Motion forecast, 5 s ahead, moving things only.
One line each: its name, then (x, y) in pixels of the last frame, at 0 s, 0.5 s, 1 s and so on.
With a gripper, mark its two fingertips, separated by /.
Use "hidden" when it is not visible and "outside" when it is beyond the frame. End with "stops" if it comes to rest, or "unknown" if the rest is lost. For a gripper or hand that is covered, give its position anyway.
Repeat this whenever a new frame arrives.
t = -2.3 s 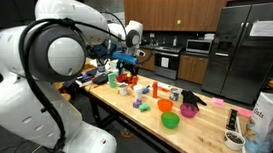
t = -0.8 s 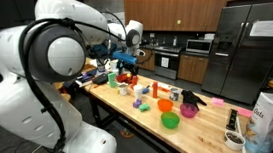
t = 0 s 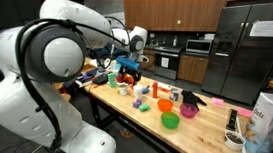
gripper: (133, 86)/(123, 81) (138, 92)/(128, 86) (148, 91)/(139, 85) (156, 87)/(146, 83) (156, 86)/(147, 82) (168, 82)/(159, 79) (181, 76)/(171, 74) (179, 76)/(168, 74) (174, 71)/(163, 69) (170, 73)/(159, 72) (167, 78)/(157, 75)

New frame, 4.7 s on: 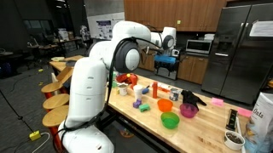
gripper: (168, 76)/(158, 74) (167, 78)/(156, 75) (164, 77)/(154, 75) (162, 80)/(152, 77) (163, 81)/(153, 78) (163, 81)/(153, 78) (161, 81)/(151, 77) (161, 81)/(151, 78) (159, 86)/(150, 82) (156, 88)/(151, 86) (155, 88)/(152, 87)

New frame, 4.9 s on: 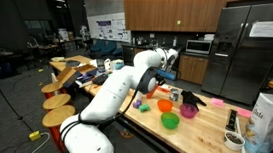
red rectangular block: (152, 91) (155, 87) (159, 81) (160, 78) (155, 86) (152, 91) (148, 94) (148, 95) (153, 96) (158, 98) (163, 101)
gripper: (155, 88)/(152, 87) (157, 87)/(153, 86) (163, 77)/(159, 76) (164, 74)/(159, 73) (160, 84)/(156, 81) (157, 91)/(153, 88) (154, 94)/(150, 91) (153, 95)/(149, 91) (157, 97)/(155, 93) (162, 99)/(162, 95) (165, 102)/(167, 99)

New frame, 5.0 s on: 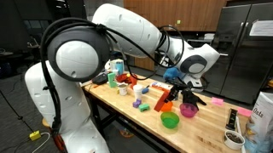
red rectangular block: (163, 101) (165, 100) (166, 101) (167, 104) (167, 107) (168, 109) (168, 109) (173, 107) (179, 108) (179, 110) (178, 112)
gripper: (165, 102)/(167, 99) (169, 100)/(171, 97) (168, 101)/(171, 99) (168, 104)/(172, 103) (168, 107)/(172, 107) (168, 106)/(173, 107) (168, 107)/(173, 107) (172, 104)/(178, 106) (177, 105)/(184, 108) (177, 108)/(182, 111) (178, 108)/(183, 112)

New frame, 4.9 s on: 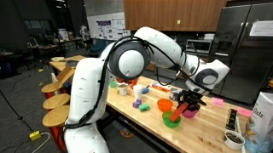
red rectangular block: (178, 112) (179, 112) (179, 112) (179, 112) (182, 113) stops
green plastic bowl: (171, 119) (172, 119) (172, 119) (173, 120) (176, 121) (177, 121) stops
gripper: (177, 108)/(183, 112) (178, 108)/(183, 112) (178, 108)/(183, 112) (177, 108)/(183, 111) (180, 109)/(186, 112) (183, 110)/(190, 112) (180, 107)/(189, 110) (180, 104)/(194, 109) (180, 104)/(194, 109) (177, 106)/(191, 111) (177, 109)/(190, 115)

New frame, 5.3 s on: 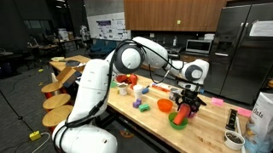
red rectangular block: (182, 114) (186, 112) (190, 110) (195, 108) (200, 103) (201, 103) (207, 101) (205, 94) (203, 87) (205, 90) (197, 88)
gripper: (178, 111)/(189, 116) (181, 113)/(187, 116) (186, 112)/(192, 114) (192, 104)/(199, 106) (198, 100)/(206, 102) (197, 101)/(205, 102) (204, 98)/(212, 100) (209, 88)/(216, 88) (201, 85)/(207, 85) (203, 88)/(209, 89) (195, 86)/(201, 87)

